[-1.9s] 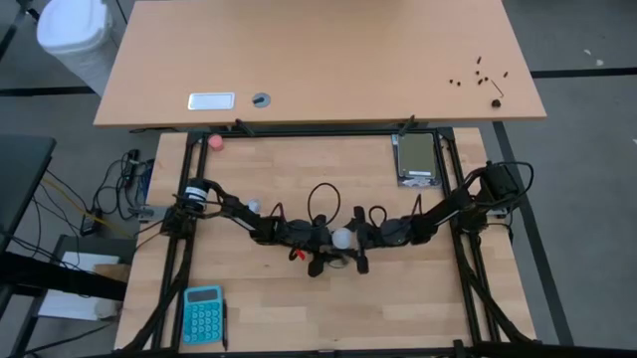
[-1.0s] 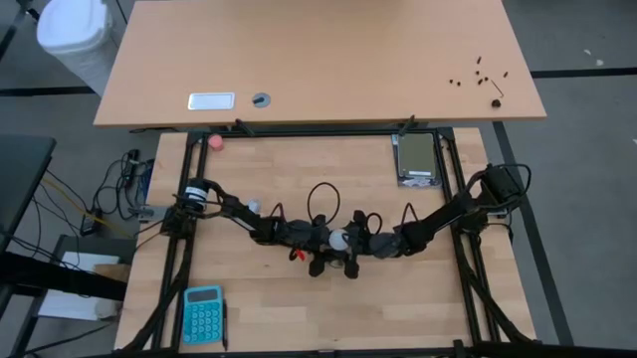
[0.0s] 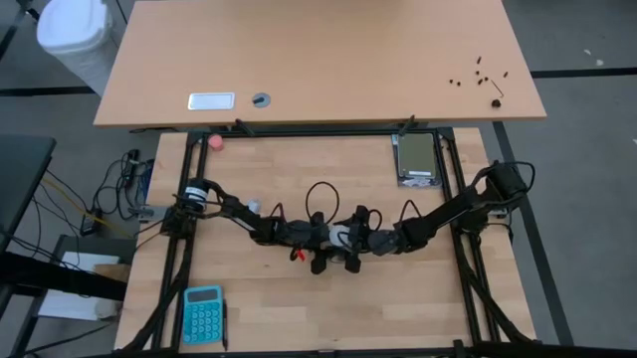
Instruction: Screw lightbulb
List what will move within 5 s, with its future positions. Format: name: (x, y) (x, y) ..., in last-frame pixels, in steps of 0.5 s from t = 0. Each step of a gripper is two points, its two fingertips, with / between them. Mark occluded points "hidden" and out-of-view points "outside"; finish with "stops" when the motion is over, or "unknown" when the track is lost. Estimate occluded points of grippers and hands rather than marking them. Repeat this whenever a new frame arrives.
robot's right gripper: (329, 246)/(334, 224) (337, 252)/(339, 230) (341, 257)/(342, 235) (343, 263)/(345, 240) (344, 254)/(346, 232) (339, 250)/(341, 230) (335, 251)/(336, 230) (334, 244)/(337, 225) stops

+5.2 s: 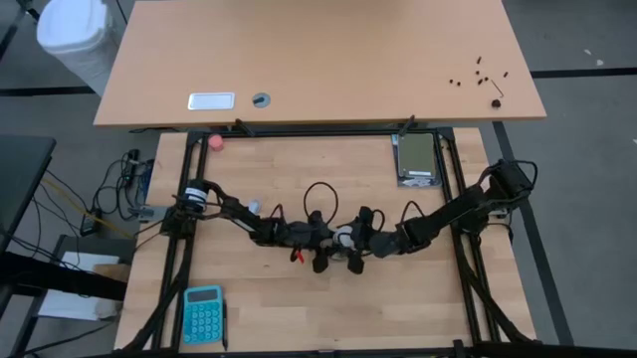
white lightbulb: (344, 237) (341, 233) (340, 233) (340, 233) (340, 234) (341, 235) (339, 231) (340, 220) (347, 196) (347, 180) (347, 177)
round metal lamp socket base: (338, 248) (338, 248) (338, 248) (338, 248) (338, 248) (338, 248) (338, 244) (336, 237) (335, 234) stops
robot's left gripper: (340, 238)/(342, 250) (341, 238)/(343, 250) (340, 238)/(343, 250) (341, 238)/(343, 250) (341, 238)/(343, 250) (341, 238)/(342, 250) (339, 232)/(343, 244) (337, 226)/(342, 237) (336, 223)/(341, 234) (336, 226)/(341, 238) (336, 225)/(343, 244)
robot's right gripper: (332, 245)/(337, 227) (327, 241)/(330, 224) (329, 237)/(332, 219) (328, 242)/(330, 223) (335, 239)/(337, 216) (354, 247)/(358, 226) (339, 247)/(344, 228) (337, 250)/(343, 231) (339, 246)/(345, 228) (357, 215)/(366, 198) (356, 212)/(364, 195)

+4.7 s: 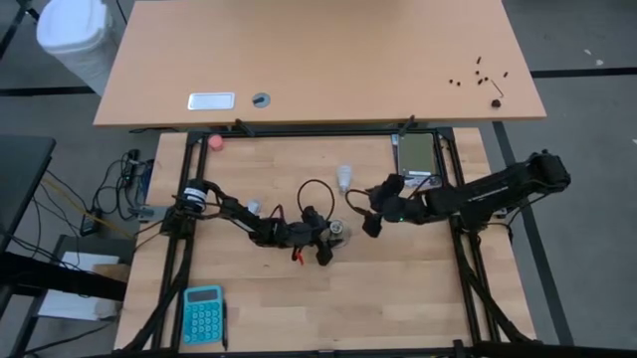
white lightbulb: (344, 177) (349, 178) (357, 181) (365, 185) (363, 182) (361, 177) (362, 175) (366, 169) (378, 178) (373, 209) (343, 225)
robot's left gripper: (337, 225)/(343, 240) (329, 222)/(336, 243) (324, 212)/(333, 231) (344, 191)/(352, 210) (358, 178)/(365, 196) (352, 172)/(361, 187) (355, 171)/(361, 181) (357, 168)/(361, 176) (372, 168)/(376, 178) (370, 214)/(372, 224) (337, 225)/(339, 235)
robot's right gripper: (357, 208)/(366, 192) (357, 214)/(365, 197) (365, 215)/(376, 200) (372, 216)/(384, 203) (376, 220)/(387, 207) (375, 220)/(386, 206) (374, 220)/(386, 206) (375, 219)/(386, 205) (384, 221)/(393, 205) (385, 244)/(390, 228) (376, 243)/(381, 229)

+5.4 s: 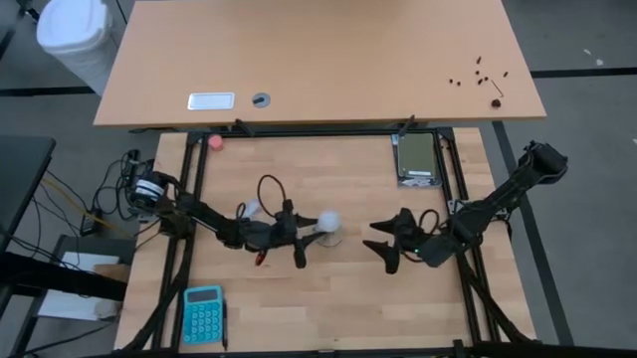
robot's left gripper: (323, 222)/(326, 232) (327, 222)/(330, 231) (332, 215)/(336, 225) (331, 215)/(335, 225) (331, 217)/(335, 227) (329, 220)/(333, 229) (328, 218)/(334, 233) (334, 218)/(338, 234) stops
robot's right gripper: (363, 241)/(370, 225) (346, 232)/(357, 218) (338, 219)/(351, 206) (337, 217)/(350, 205) (336, 222)/(348, 209) (338, 226)/(349, 213) stops

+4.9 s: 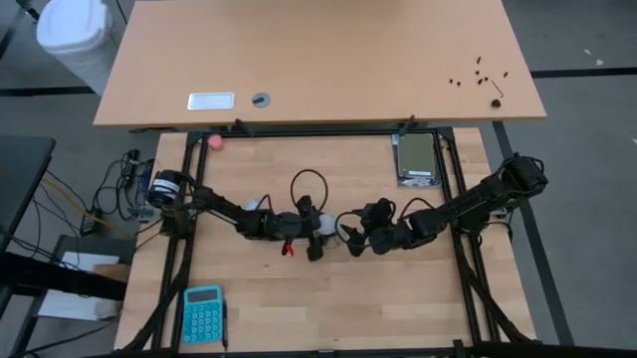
white lightbulb: (325, 225) (324, 226) (326, 226) (331, 222) (335, 219) stops

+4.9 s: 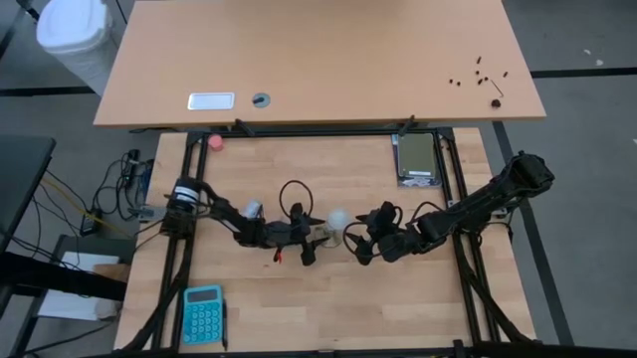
robot's left gripper: (326, 222)/(331, 237) (337, 222)/(342, 238) (337, 223)/(340, 234) (337, 223)/(340, 234) (336, 223)/(340, 234) (336, 223)/(340, 234) (336, 223)/(340, 234) (336, 223)/(340, 234) (337, 225)/(340, 236) (338, 228)/(340, 240) (339, 230)/(341, 242)
robot's right gripper: (347, 234)/(357, 218) (347, 234)/(357, 218) (349, 240)/(357, 224) (351, 242)/(360, 226) (352, 241)/(361, 226) (346, 224)/(358, 210) (341, 220)/(352, 206) (341, 221)/(351, 206) (339, 240)/(343, 222) (336, 234)/(338, 216) (330, 242)/(328, 224)

